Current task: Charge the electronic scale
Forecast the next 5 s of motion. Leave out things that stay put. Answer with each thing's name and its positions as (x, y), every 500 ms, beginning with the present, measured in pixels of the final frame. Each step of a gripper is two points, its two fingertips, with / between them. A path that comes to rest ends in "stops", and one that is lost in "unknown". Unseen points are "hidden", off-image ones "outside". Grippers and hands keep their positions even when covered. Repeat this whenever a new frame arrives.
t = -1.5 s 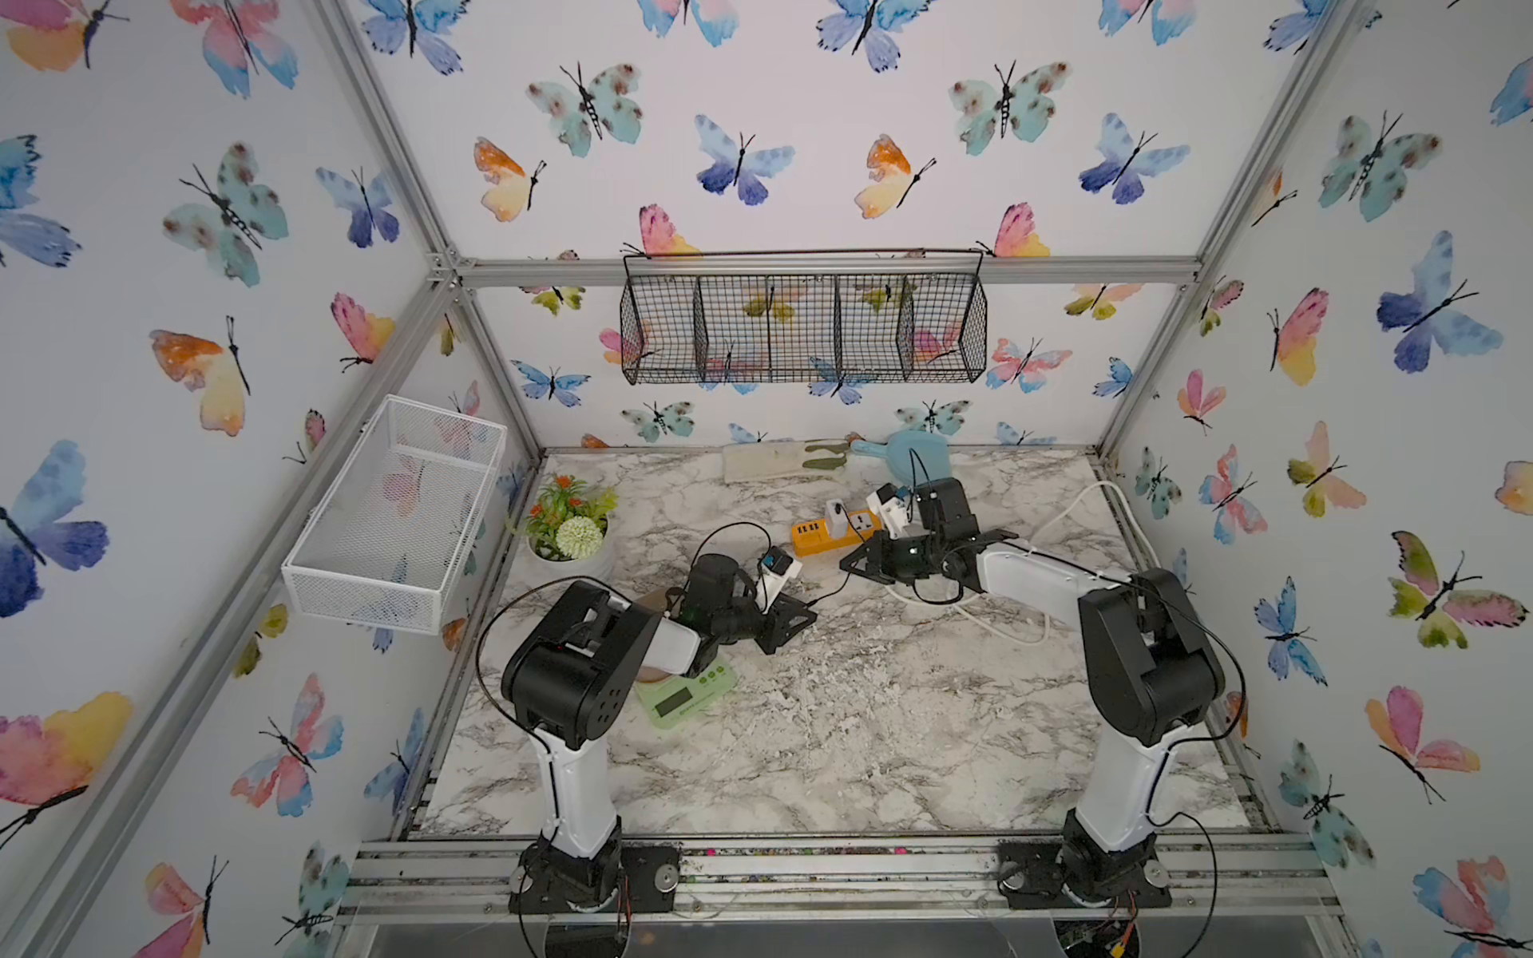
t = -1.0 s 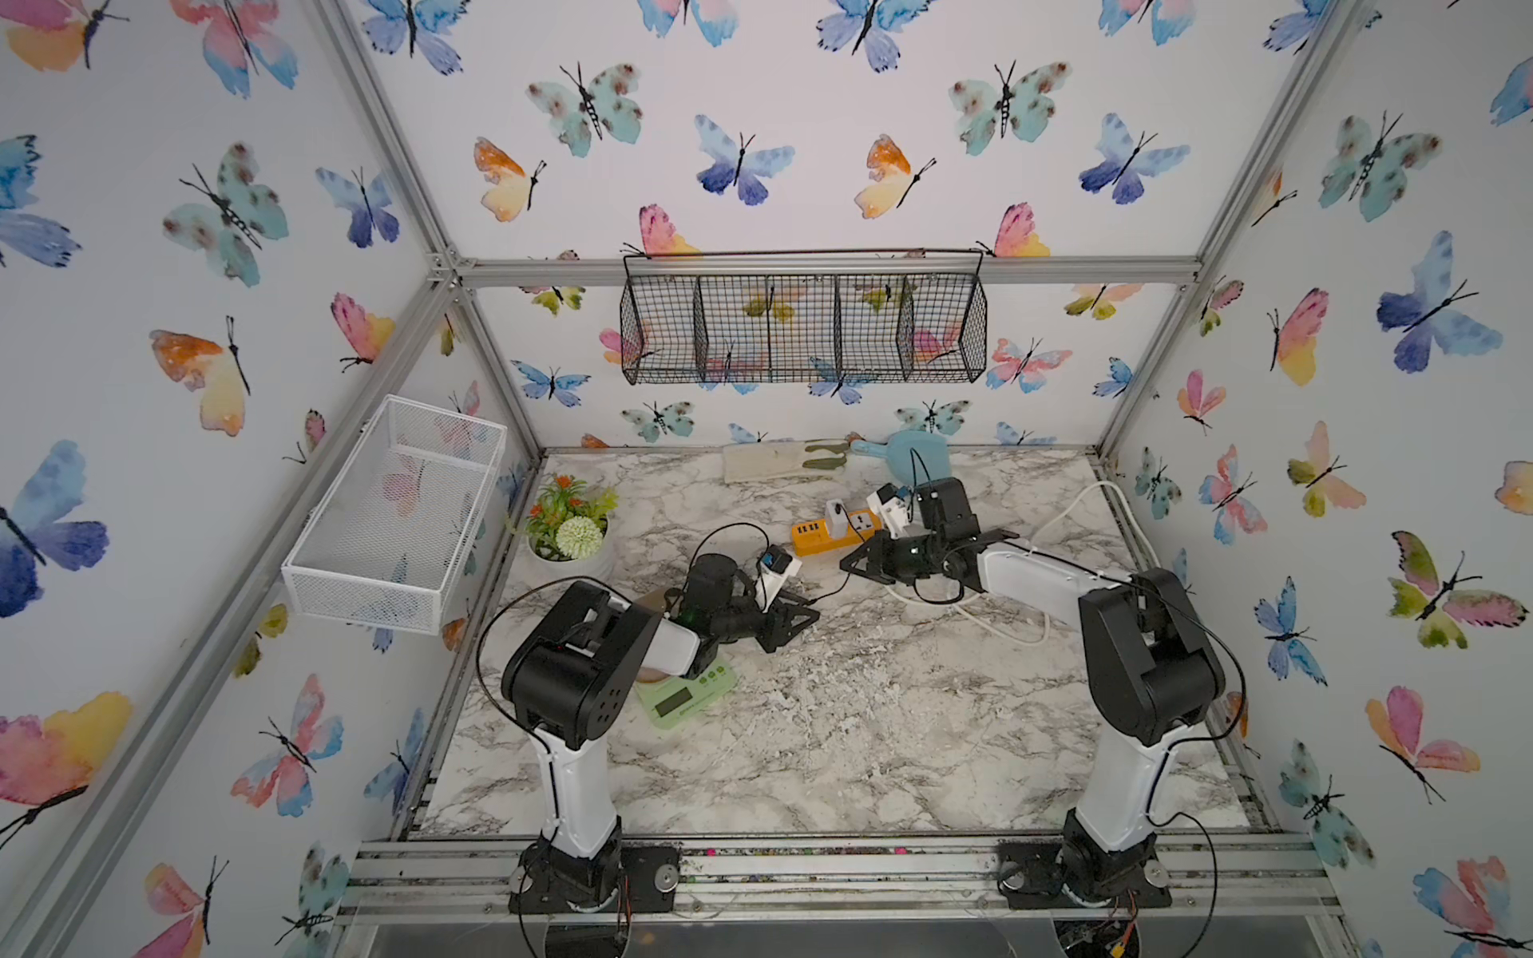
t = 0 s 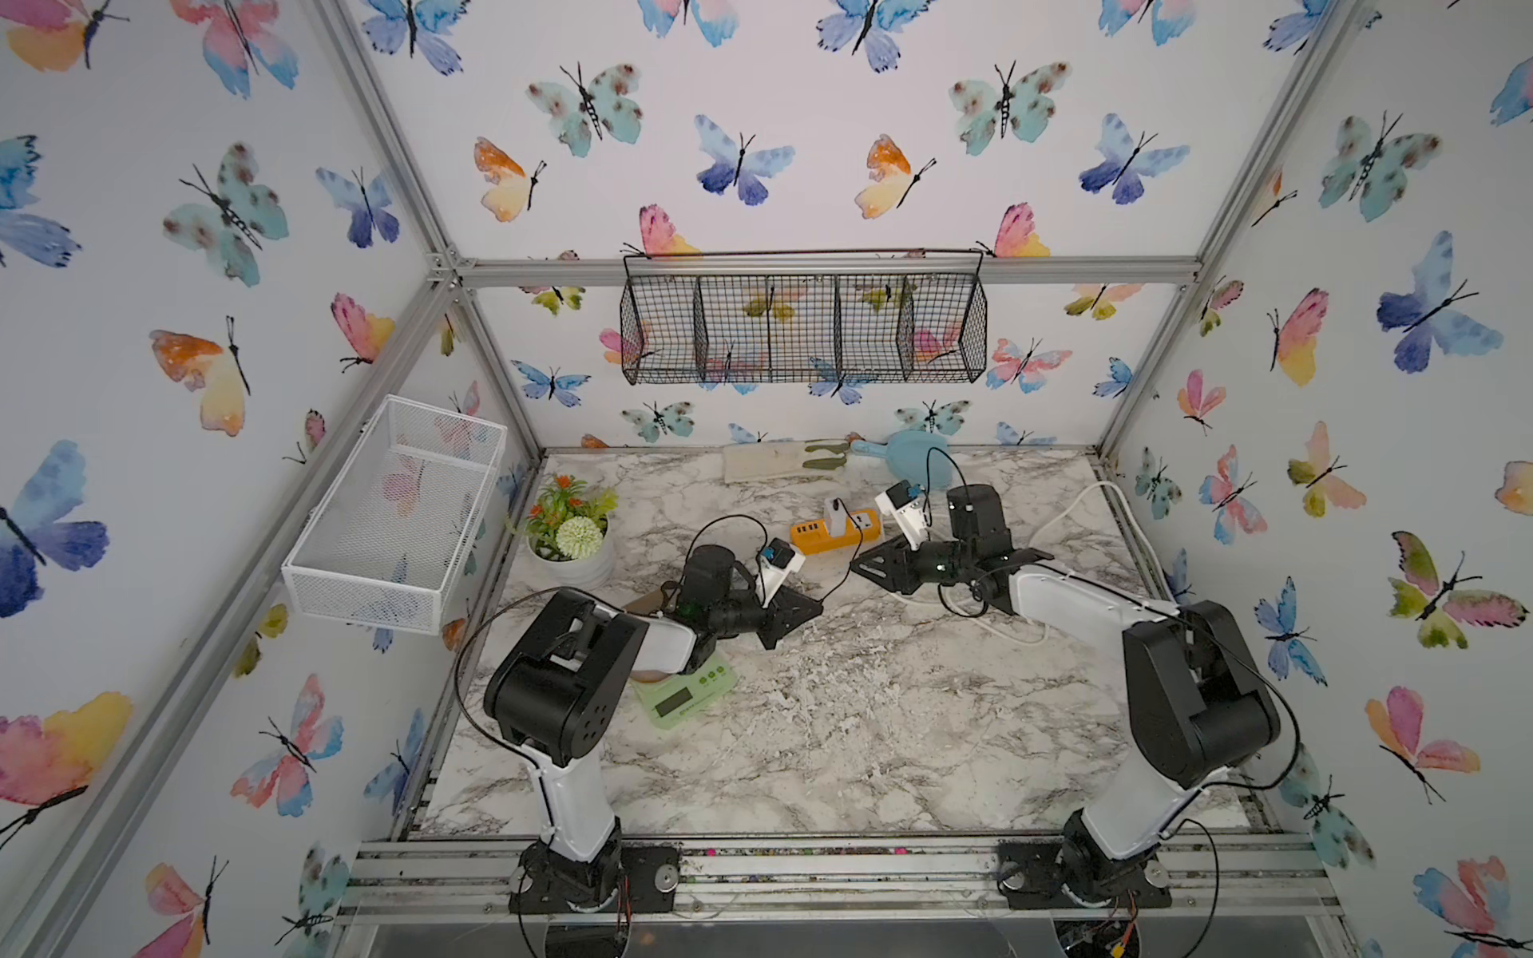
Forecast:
black charging cable: (853, 556) (857, 545) (862, 534) stops
left gripper: (822, 604)/(824, 611) (830, 585)/(831, 593) (838, 567)/(839, 576) (843, 556)/(843, 565) (841, 557)/(844, 572) (840, 557)/(845, 578) (838, 558)/(845, 580) (838, 559)/(842, 576) stops

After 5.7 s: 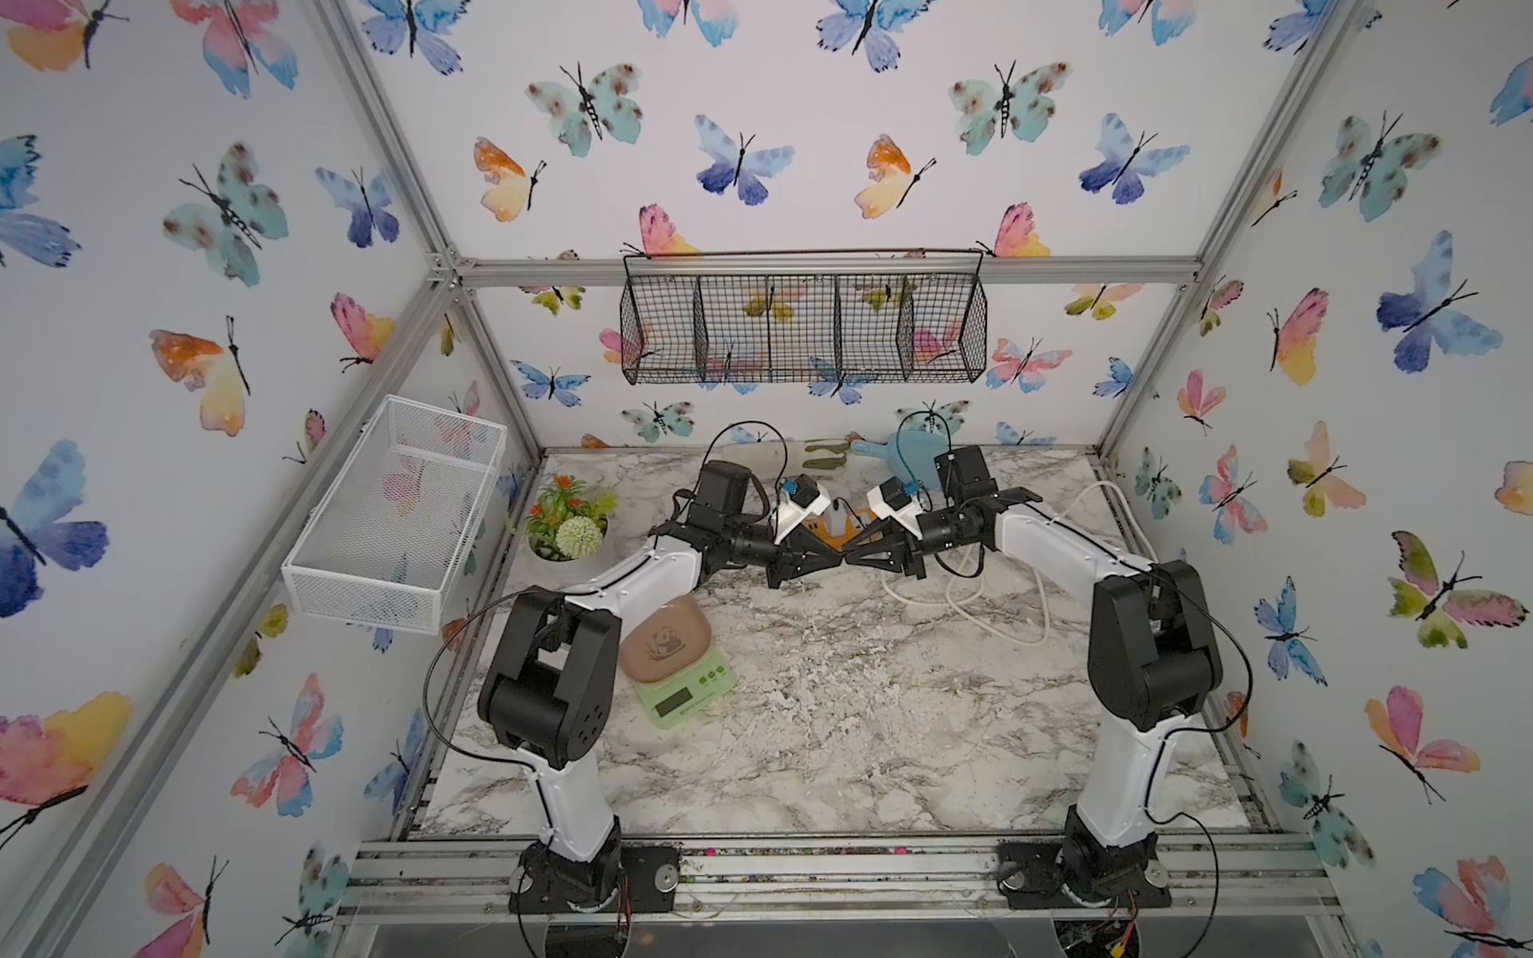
green electronic scale with pink tray: (675, 659) (675, 659) (675, 659) (675, 659) (675, 659) (675, 659) (703, 626) (741, 578) (771, 553) (776, 543) (778, 538)
left gripper: (843, 556)/(843, 563) (828, 545)/(836, 560) (777, 527)/(807, 556) (701, 547)/(728, 554) (647, 588)/(690, 604) (620, 618)/(663, 647) (648, 600)/(678, 627) (685, 562)/(702, 574) (723, 534)/(733, 541) (731, 521)/(738, 529) (733, 518)/(738, 525)

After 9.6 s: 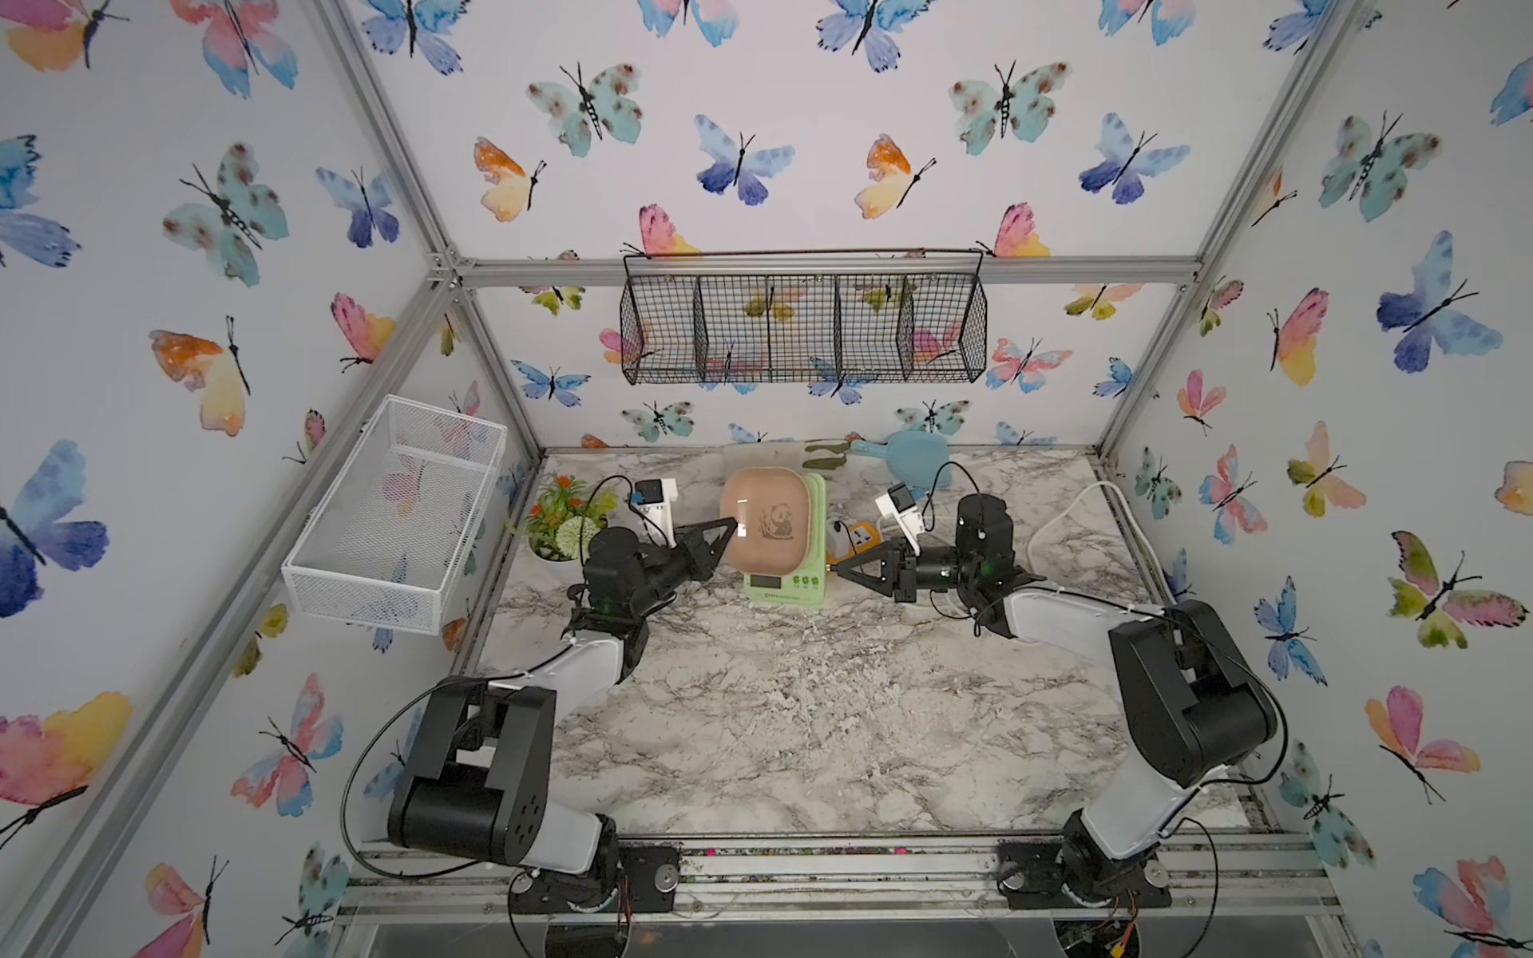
green electronic scale with pink tray: (774, 536) (774, 536) (776, 539) (778, 548) (768, 578) (758, 598) stops
black charging cable: (855, 551) (855, 551) (855, 556) (862, 568) (861, 582) (852, 585) stops
left gripper: (731, 517)/(738, 522) (731, 517)/(735, 522) (731, 515)/(738, 522) (735, 527)/(743, 534) (717, 559)/(732, 570) (708, 578)/(728, 599) (695, 575)/(722, 596) (645, 543)/(692, 538) (548, 608)/(622, 586) stops
right gripper: (831, 570)/(831, 563) (829, 570)/(829, 563) (826, 570)/(826, 563) (829, 572)/(829, 563) (839, 570)/(841, 558) (843, 554)/(846, 541) (849, 544)/(849, 525) (888, 548)/(877, 509) (943, 578)/(950, 535) (982, 583)/(998, 541) (992, 591)/(1006, 545)

